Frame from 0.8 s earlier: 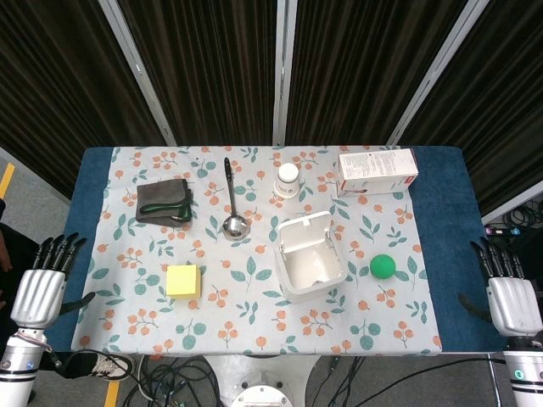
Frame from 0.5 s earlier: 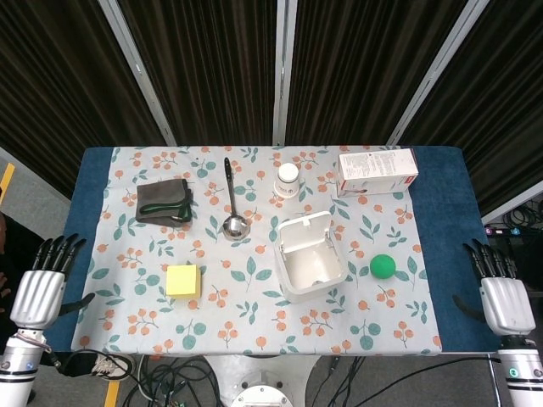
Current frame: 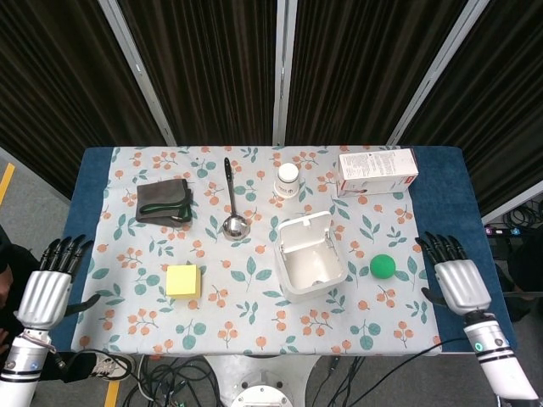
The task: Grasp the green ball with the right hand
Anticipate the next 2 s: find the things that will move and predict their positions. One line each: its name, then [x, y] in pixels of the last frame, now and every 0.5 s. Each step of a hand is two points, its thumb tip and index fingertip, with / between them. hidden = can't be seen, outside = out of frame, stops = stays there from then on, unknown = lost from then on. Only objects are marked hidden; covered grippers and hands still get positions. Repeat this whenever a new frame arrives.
green ball: [383, 266] [383, 266] [382, 268] [392, 251] [357, 257]
right robot hand: [423, 289]/[416, 239] [389, 286]/[373, 240] [386, 283]/[374, 250] [394, 266]/[386, 235] [362, 273]/[348, 241]
human hand: [7, 332]/[7, 347] [26, 279]/[24, 293] [18, 294]/[18, 305] [16, 304]/[16, 314] [32, 244]/[33, 255]

